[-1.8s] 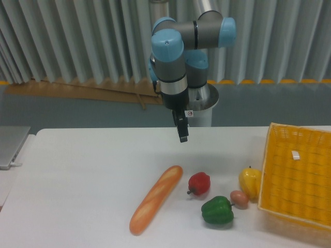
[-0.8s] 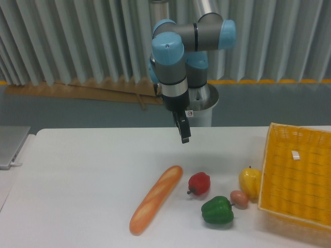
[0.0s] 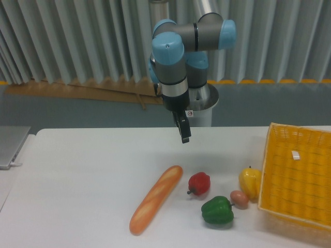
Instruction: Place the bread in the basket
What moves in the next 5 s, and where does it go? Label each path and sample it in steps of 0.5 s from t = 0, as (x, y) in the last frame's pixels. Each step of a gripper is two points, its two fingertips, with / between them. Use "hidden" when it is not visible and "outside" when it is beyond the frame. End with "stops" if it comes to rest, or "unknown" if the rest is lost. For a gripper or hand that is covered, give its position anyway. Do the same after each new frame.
gripper: (185, 142)/(178, 124) (185, 142)/(178, 123) (190, 150)/(171, 137) (188, 163)/(166, 154) (185, 179)/(164, 168) (183, 186)/(164, 174) (183, 191)/(164, 178) (179, 193)/(161, 180) (166, 197)/(148, 183) (163, 203)/(144, 188) (163, 203)/(144, 189)

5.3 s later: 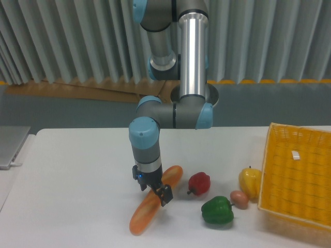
baguette bread: (156, 199) (156, 199) (156, 199) (156, 200) (158, 197) (166, 189) (191, 174) (218, 158) (251, 150) (279, 149) (299, 152)
gripper: (164, 205)/(145, 190) (166, 205)/(147, 191) (167, 206)/(148, 192) (163, 204)/(152, 196) (161, 202)/(154, 196) (166, 192)/(160, 188) (195, 174)/(189, 168) (218, 159)/(214, 152) (250, 153)/(246, 145) (280, 151)/(276, 143) (301, 155)/(298, 147)

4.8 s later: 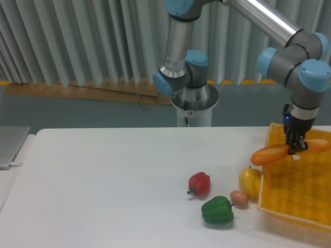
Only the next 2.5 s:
baguette bread: (291, 151) (309, 152) (312, 155) (312, 159) (311, 163) (310, 166)
gripper: (291, 154)/(287, 146) (312, 155)/(309, 147) (315, 158)/(312, 150) (317, 164)/(309, 143) (311, 162)/(300, 142) (290, 166)/(280, 145)

